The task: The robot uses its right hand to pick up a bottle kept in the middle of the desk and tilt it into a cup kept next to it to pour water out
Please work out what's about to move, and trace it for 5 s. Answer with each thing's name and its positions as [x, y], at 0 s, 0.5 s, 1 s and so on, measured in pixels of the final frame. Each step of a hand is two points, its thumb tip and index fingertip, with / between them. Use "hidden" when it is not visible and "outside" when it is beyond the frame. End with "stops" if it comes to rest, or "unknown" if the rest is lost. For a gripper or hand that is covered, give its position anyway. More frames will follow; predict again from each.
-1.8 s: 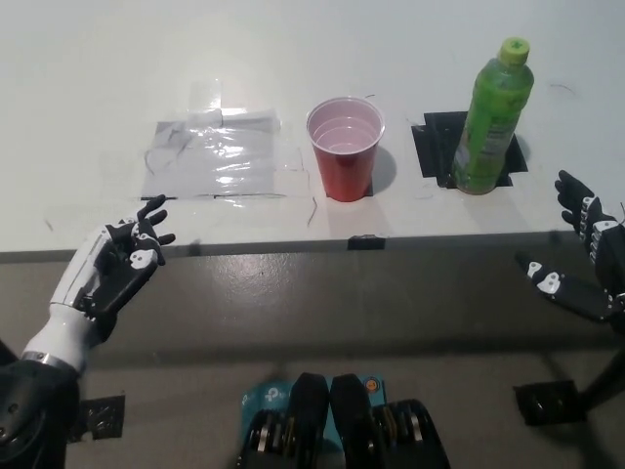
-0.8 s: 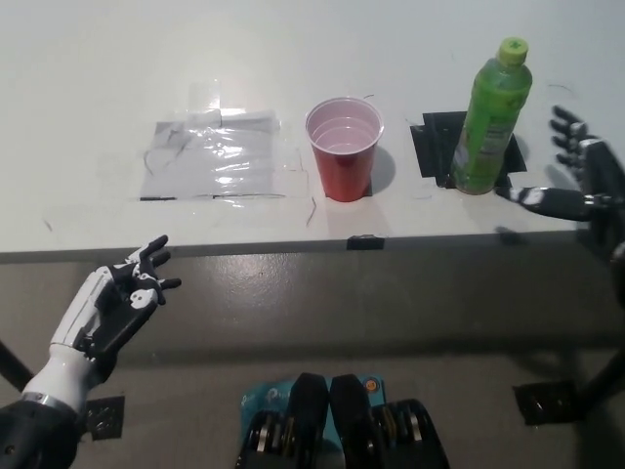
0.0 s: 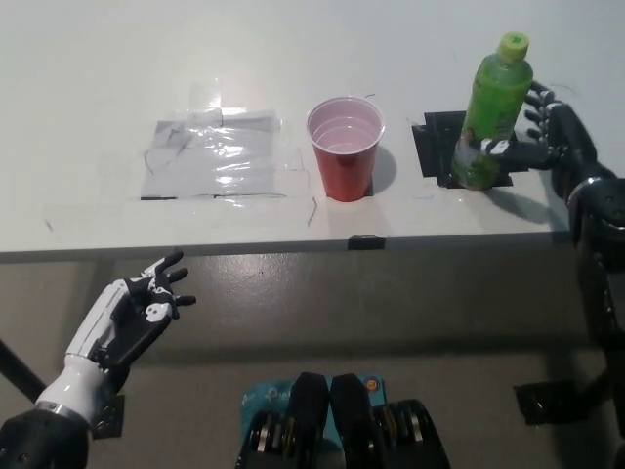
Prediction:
green bottle: [494, 115] [487, 115] [499, 106] [521, 90] [515, 81] [507, 78] [521, 71] [520, 63] [462, 86] [450, 90] [444, 88]
left robot hand: [161, 274]/[182, 253] [173, 280]/[194, 259] [183, 284]/[204, 263] [187, 286]/[209, 265] [190, 288]/[212, 267] [194, 289]/[215, 268] [193, 290]/[214, 269] [190, 291]/[211, 270] [193, 292]/[215, 272] stops
right robot hand: [469, 144]/[531, 84] [451, 153]/[515, 103] [472, 134]/[531, 95] [507, 102]/[560, 67] [512, 79]/[560, 51] [510, 70]/[555, 43] [520, 69]/[554, 25] [516, 70]/[525, 4] [459, 93]/[458, 22] [448, 102]/[441, 32] [448, 106]/[430, 39]

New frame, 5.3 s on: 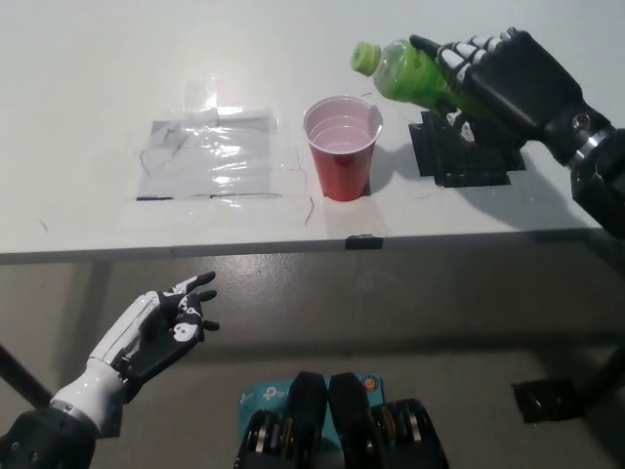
green bottle: [430, 84] [426, 77] [419, 72] [407, 64] [396, 62] [422, 56] [470, 48] [459, 94] [448, 130] [457, 128] [469, 113]
left robot hand: [192, 295]/[214, 275] [195, 290]/[217, 270] [197, 288]/[219, 268] [199, 289]/[222, 269] [199, 291]/[223, 271] [198, 297]/[221, 276] [196, 304]/[218, 283] [188, 302]/[211, 281] [184, 307]/[207, 286] [181, 315]/[204, 294] [179, 319]/[202, 296]
right robot hand: [439, 105]/[412, 39] [446, 97]/[402, 39] [441, 88]/[388, 45] [429, 78]/[374, 40] [414, 82]/[369, 26] [431, 69]/[420, 12] [471, 39]/[506, 2] [456, 88]/[497, 43] [443, 131]/[478, 77] [442, 159]/[482, 87] [440, 179]/[493, 92]

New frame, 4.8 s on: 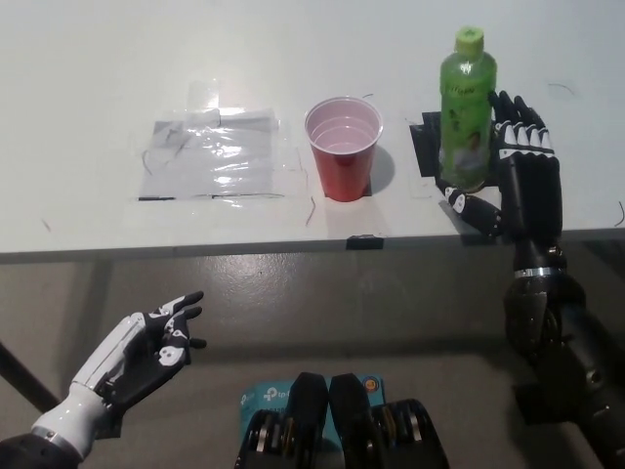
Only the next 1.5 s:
green bottle: [467, 113] [473, 111] [478, 119] [481, 123]
right robot hand: [438, 183]/[492, 94] [441, 174]/[493, 90] [477, 240]/[520, 162] [499, 279]/[536, 205]

